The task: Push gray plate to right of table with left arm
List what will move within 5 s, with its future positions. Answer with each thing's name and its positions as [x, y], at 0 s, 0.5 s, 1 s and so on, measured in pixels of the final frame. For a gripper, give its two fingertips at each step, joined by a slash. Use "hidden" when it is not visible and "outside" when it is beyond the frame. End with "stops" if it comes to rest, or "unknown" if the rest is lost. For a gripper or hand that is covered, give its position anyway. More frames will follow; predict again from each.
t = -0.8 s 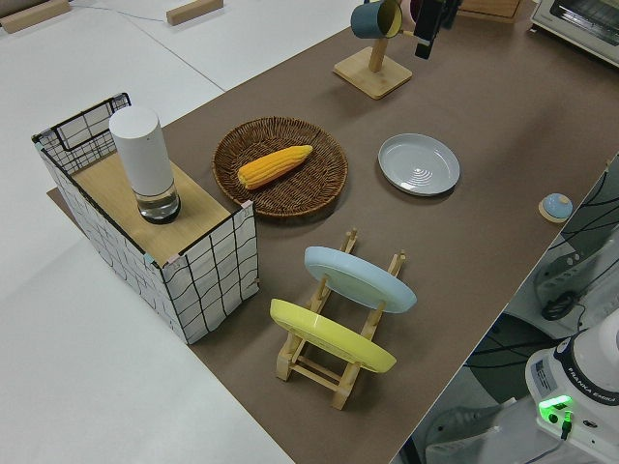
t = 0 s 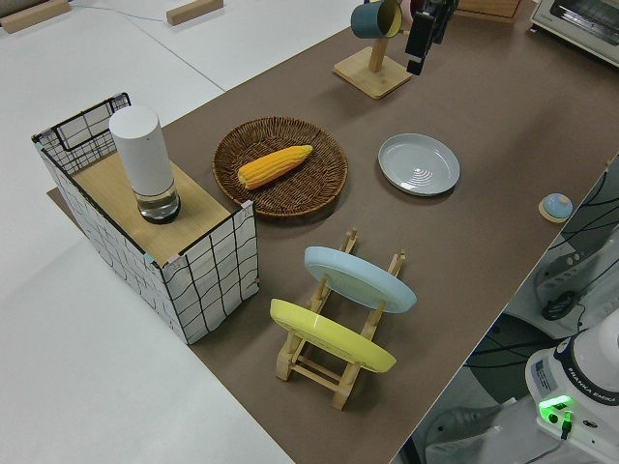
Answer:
gray plate: [419, 164] [419, 164] [419, 164] [419, 164] [419, 164] [419, 164] [419, 164] [424, 161] [429, 157] [437, 152] [455, 137]
black robot gripper: [412, 73]/[415, 72] [395, 109]/[398, 107] [390, 126]/[393, 124] [387, 142]/[390, 140] [385, 159]/[388, 157] [391, 180]/[393, 178] [397, 198]/[400, 196] [404, 192]/[407, 190] [412, 186]/[415, 184] [422, 178]/[425, 176] [442, 163]/[445, 161]

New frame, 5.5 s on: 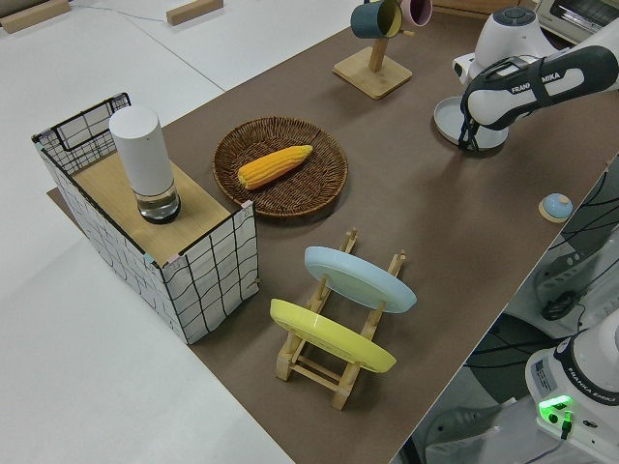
gray plate: [471, 124] [483, 116] [495, 109] [505, 102] stops
black robot gripper: [461, 149]/[464, 147] [474, 141]/[477, 139] [488, 133]/[491, 131] [498, 127]/[501, 125] [499, 129]/[502, 127] [479, 118]/[482, 116] [459, 107]/[462, 105] [432, 94]/[435, 92] [417, 78]/[420, 76] [417, 62]/[420, 60] [420, 61]/[423, 59]

